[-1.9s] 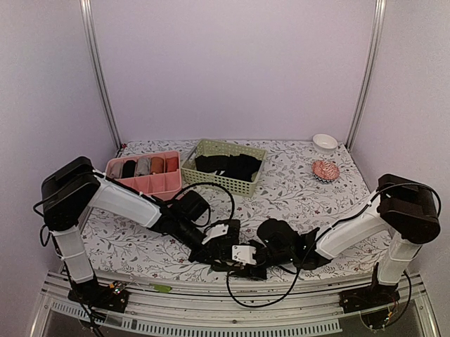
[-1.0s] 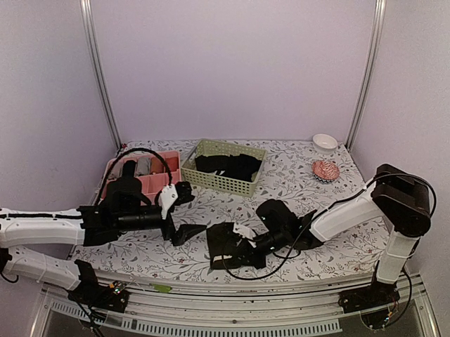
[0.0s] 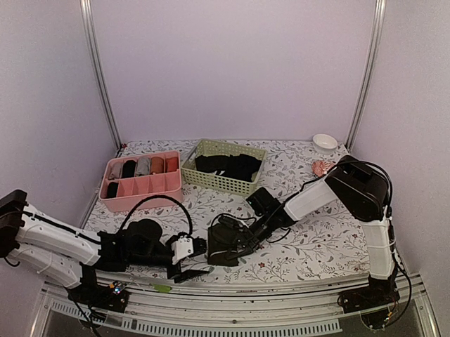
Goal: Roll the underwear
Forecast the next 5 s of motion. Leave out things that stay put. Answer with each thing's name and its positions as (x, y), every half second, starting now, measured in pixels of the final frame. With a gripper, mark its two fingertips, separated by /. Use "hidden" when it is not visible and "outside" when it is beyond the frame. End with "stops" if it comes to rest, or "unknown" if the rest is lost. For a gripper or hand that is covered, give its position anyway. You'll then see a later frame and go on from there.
robot's left gripper: (205, 247)/(208, 273) (221, 251)/(222, 271) (226, 254)/(226, 269) (225, 252)/(225, 270) (225, 254)/(225, 266) (227, 258)/(227, 263) (224, 255)/(224, 259) (226, 253)/(225, 256) (225, 253)/(225, 255) (223, 251)/(222, 258) (207, 227)/(210, 247)
robot's right gripper: (228, 258)/(228, 258) (228, 257)/(228, 258) (228, 257)/(228, 258) (228, 257)/(228, 258) (228, 257)/(228, 257) (232, 255)/(234, 256) (250, 238)/(253, 233) (238, 267)/(240, 249) (227, 269)/(228, 250) (226, 258)/(226, 256) (226, 261)/(226, 260)

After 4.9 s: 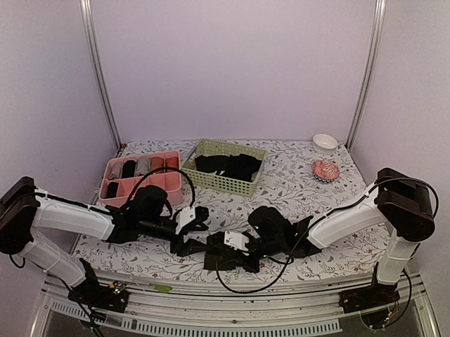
dark olive underwear: (221, 251) (222, 251) (223, 250) (224, 251) (224, 252) (226, 254) (229, 257) stops
robot's left gripper: (208, 230)/(210, 249) (209, 242)/(212, 263) (214, 255)/(216, 277) (221, 254)/(222, 272) (223, 260)/(223, 266) (224, 256)/(224, 261) (228, 258)/(228, 262) (230, 260)/(230, 263) (216, 244)/(218, 260) (207, 226)/(213, 258) (225, 249)/(225, 275)
robot's right gripper: (224, 262)/(224, 260) (227, 256)/(227, 255) (226, 255)/(226, 255) (227, 255)/(227, 255) (237, 255)/(239, 252) (243, 252)/(245, 238) (235, 267)/(237, 246) (233, 266)/(233, 258) (233, 265)/(233, 262) (235, 260)/(235, 259) (236, 257)/(236, 257)

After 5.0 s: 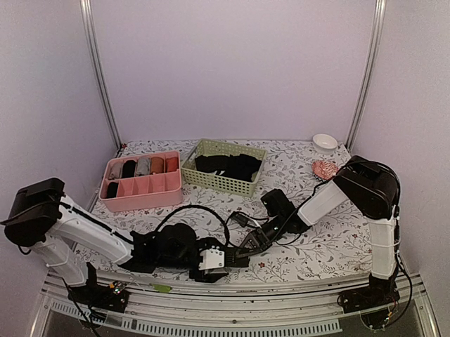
dark olive underwear: (231, 258) (233, 260) (235, 262) (239, 265) (239, 264) (239, 263) (239, 263) (236, 263) (218, 230) (157, 172) (118, 176)
robot's left gripper: (227, 249)/(227, 274) (232, 254)/(231, 272) (235, 260)/(235, 268) (240, 263)/(239, 271) (239, 262)/(239, 271) (234, 256)/(233, 277) (241, 255)/(241, 272) (238, 260)/(238, 269) (218, 229)/(221, 237) (151, 163)/(158, 165) (110, 176)/(117, 176)
robot's right gripper: (236, 257)/(236, 257) (236, 259)/(236, 259) (239, 259)/(240, 258) (246, 255)/(249, 252) (245, 257)/(245, 257) (243, 257)/(244, 256) (244, 256)/(244, 256) (247, 247)/(250, 246) (255, 204)/(264, 199) (258, 202)/(268, 197) (260, 205)/(269, 199)

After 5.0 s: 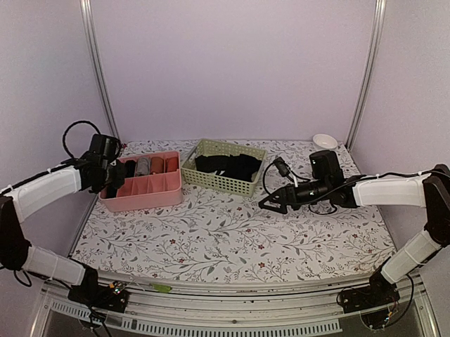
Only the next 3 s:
dark olive underwear: (117, 176) (124, 187) stops
robot's left gripper: (110, 174)/(117, 174) (116, 186)/(122, 187) (123, 187)/(129, 188) (123, 190)/(130, 189) (115, 180)/(132, 179) (117, 156)/(141, 155) (158, 146)/(182, 150)
robot's right gripper: (260, 204)/(269, 199) (261, 209)/(269, 204) (261, 210)/(269, 205) (262, 210)/(269, 205) (262, 210)/(270, 205) (267, 194)/(276, 189) (288, 161)/(303, 157)

